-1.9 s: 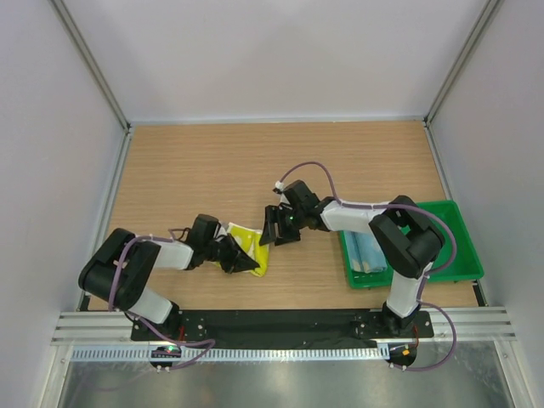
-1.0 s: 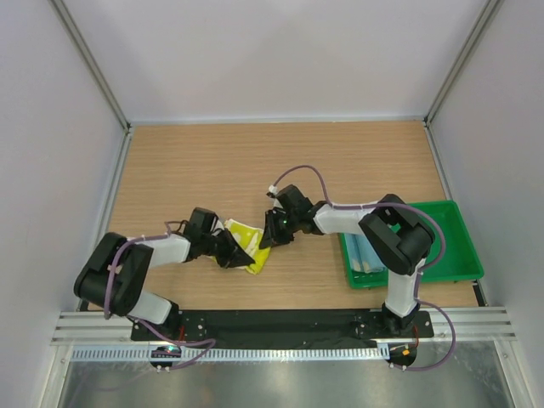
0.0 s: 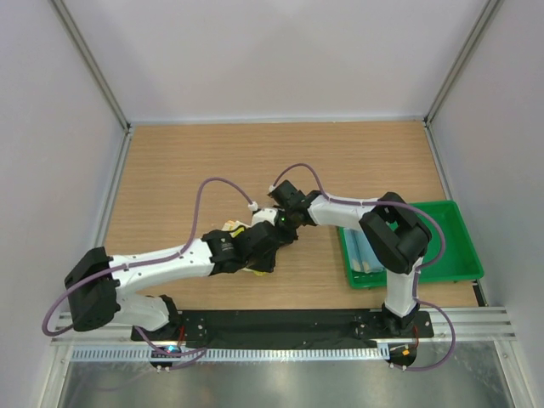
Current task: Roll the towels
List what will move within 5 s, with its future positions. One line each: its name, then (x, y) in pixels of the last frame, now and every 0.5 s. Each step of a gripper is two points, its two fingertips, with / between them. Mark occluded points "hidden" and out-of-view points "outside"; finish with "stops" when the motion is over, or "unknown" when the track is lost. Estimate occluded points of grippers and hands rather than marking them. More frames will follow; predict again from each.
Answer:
yellow patterned towel: (245, 248) (247, 249) (247, 250) (249, 253) (252, 257) (254, 259) (252, 254) (249, 253) (250, 252) stops
robot's left gripper: (264, 259)/(274, 262) (261, 262)/(272, 266) (259, 267)/(270, 271) (262, 268)/(264, 269) (263, 274)/(264, 275) (258, 277)/(260, 277) (263, 266)/(265, 265) (261, 269)/(262, 268) (261, 268)/(262, 267) (259, 267)/(260, 266) (242, 256)/(251, 253)
robot's right gripper: (268, 249)/(271, 249) (269, 250)/(272, 250) (268, 251)/(271, 251) (268, 252)/(271, 252) (273, 249)/(284, 249) (291, 235)/(303, 234) (284, 234)/(295, 234) (274, 243)/(284, 245) (265, 251)/(276, 252) (267, 253)/(270, 253) (267, 251)/(270, 251)

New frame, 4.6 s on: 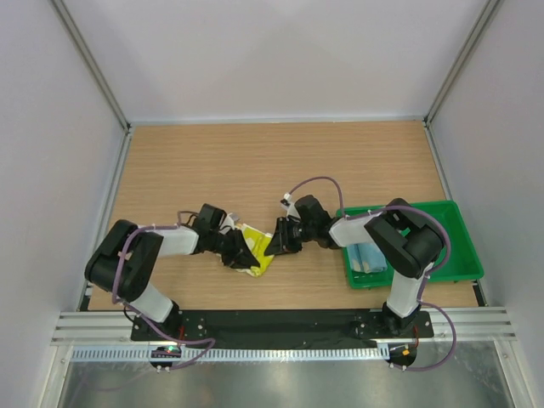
yellow patterned towel: (252, 250) (252, 249) (253, 249) (253, 250) (253, 250) (258, 254) (265, 261) (268, 265) (272, 267) stops
robot's left gripper: (256, 266)/(258, 264) (241, 252)/(250, 251) (259, 258)/(270, 262) (259, 265)/(270, 269) (262, 267)/(262, 267) (268, 269)/(269, 269) (276, 276)/(277, 276) (274, 276)/(275, 276) (278, 275)/(278, 275) (275, 279)/(276, 279) (278, 281)/(278, 280)
robot's right gripper: (266, 253)/(269, 253) (267, 251)/(270, 252) (267, 252)/(270, 253) (266, 252)/(269, 253) (265, 252)/(268, 252) (261, 250)/(273, 252) (278, 228)/(300, 232) (286, 214)/(313, 217) (292, 242)/(317, 245) (289, 259)/(311, 261) (276, 261)/(290, 262)

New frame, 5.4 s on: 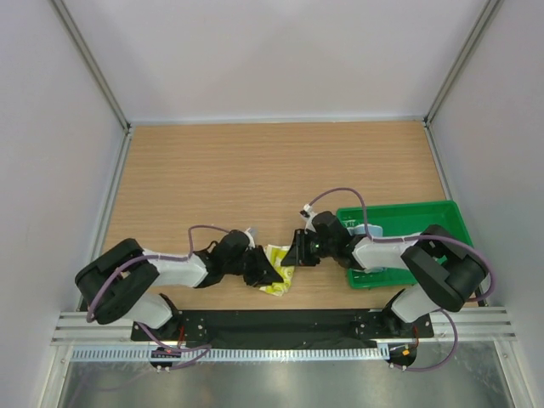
yellow patterned towel: (276, 269) (278, 269) (280, 269) (280, 269) (280, 269) (280, 269) (276, 267) (273, 265) (265, 263) (262, 262) (259, 262)
robot's left gripper: (279, 281)/(282, 279) (266, 272)/(278, 272) (285, 285)/(297, 292) (284, 284)/(296, 291) (281, 281)/(294, 290) (282, 283)/(288, 286) (279, 280)/(283, 282) (273, 278)/(277, 279) (265, 275)/(268, 274) (260, 274)/(263, 273) (258, 273)/(261, 271)
robot's right gripper: (282, 263)/(286, 264) (287, 263)/(291, 263) (288, 264)/(292, 264) (287, 265)/(292, 265) (287, 265)/(292, 265) (287, 265)/(292, 265) (283, 257)/(304, 258) (290, 230)/(312, 234) (288, 251)/(307, 256) (280, 258)/(297, 261) (273, 260)/(290, 261)

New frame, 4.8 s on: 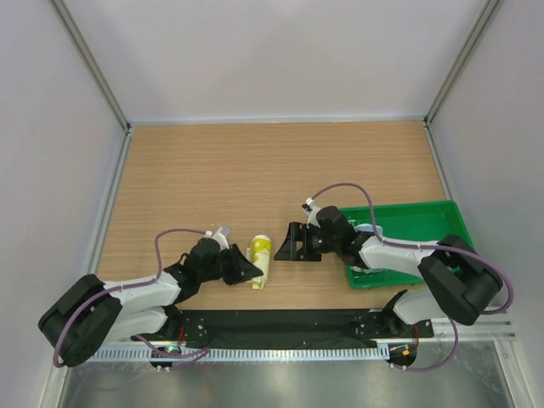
yellow patterned towel: (259, 262) (257, 261) (256, 261) (255, 260) (253, 259) (252, 260) (252, 259) (253, 258) (261, 247) (308, 233) (368, 219)
robot's left gripper: (259, 273)/(261, 271) (256, 274)/(258, 271) (255, 275)/(257, 272) (253, 274)/(255, 271) (252, 274)/(254, 271) (251, 274)/(253, 271) (238, 276)/(246, 268) (227, 282)/(239, 273) (215, 237)/(231, 231) (206, 239)/(224, 235) (208, 239)/(226, 236)
robot's right gripper: (275, 257)/(292, 258) (260, 260)/(277, 259) (253, 261)/(267, 260) (252, 263)/(264, 261) (252, 262)/(257, 262) (252, 261)/(255, 262) (251, 261)/(254, 261) (253, 258)/(258, 258) (260, 249)/(265, 249) (305, 210)/(310, 210) (385, 205)/(391, 209)

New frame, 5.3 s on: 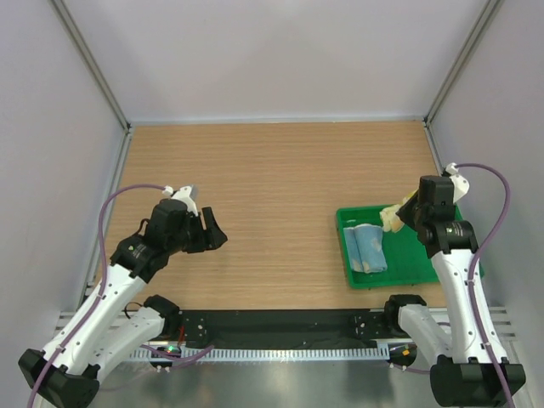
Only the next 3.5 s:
yellow patterned towel: (405, 211) (408, 212) (405, 217) (401, 221) stops
robot's right gripper: (404, 209)/(409, 213) (403, 216)/(407, 221) (402, 216)/(405, 220) (398, 224)/(401, 228) (396, 219)/(406, 234) (401, 213)/(415, 233) (404, 205)/(419, 226) (394, 187)/(414, 208)

